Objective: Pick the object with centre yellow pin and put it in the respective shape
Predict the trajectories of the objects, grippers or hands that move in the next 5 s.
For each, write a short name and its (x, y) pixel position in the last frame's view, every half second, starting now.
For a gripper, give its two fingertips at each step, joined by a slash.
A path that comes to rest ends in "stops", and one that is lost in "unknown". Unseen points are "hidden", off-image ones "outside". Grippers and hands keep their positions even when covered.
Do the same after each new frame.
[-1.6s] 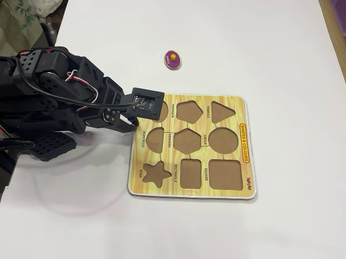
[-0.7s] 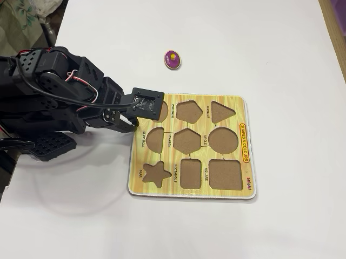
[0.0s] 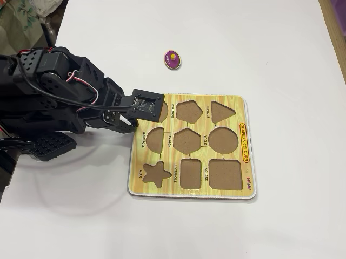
gripper: (135, 129)/(134, 131) (136, 118)/(135, 120) (158, 104)/(157, 106) (167, 72)/(167, 74) (163, 50)/(163, 52) (165, 50)/(164, 51) (169, 38)/(169, 40) (171, 43)/(171, 44) (174, 46)/(174, 48) (177, 48)/(179, 55) (172, 55)/(173, 62)

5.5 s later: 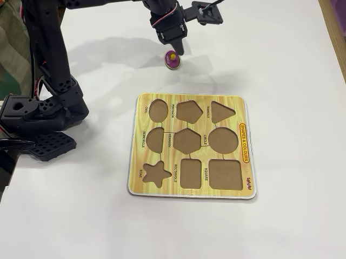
purple oval piece with yellow pin: (172, 60) (172, 60) (172, 60) (172, 61) (172, 63) (172, 65) (166, 73) (159, 81) (151, 90) (152, 98) (152, 106)
gripper: (179, 49)/(180, 57) (171, 60)/(173, 67) (172, 59)/(173, 66) (172, 59)/(173, 64) (172, 59)/(172, 62) (172, 62)/(173, 65) (169, 70)/(169, 74) (162, 78)/(162, 82) (152, 87)/(152, 90) (146, 102)/(146, 106) (153, 105)/(154, 109)

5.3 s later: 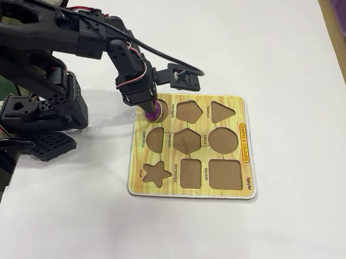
purple oval piece with yellow pin: (153, 111) (151, 111) (152, 111) (157, 110) (157, 110) (162, 107) (164, 108) (161, 110) stops
gripper: (153, 108)/(153, 112) (151, 110)/(151, 114) (154, 109)/(155, 113) (158, 107)/(158, 110) (158, 107)/(158, 110) (164, 105)/(164, 108) (165, 107)/(165, 111) (162, 109)/(162, 113) stops

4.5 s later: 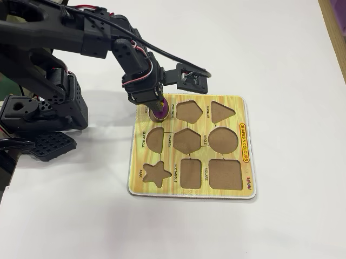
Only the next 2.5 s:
gripper: (162, 106)/(162, 110) (162, 107)/(162, 113) (162, 107)/(162, 122) (156, 110)/(154, 125) (161, 114)/(158, 131) (146, 124)/(143, 140)

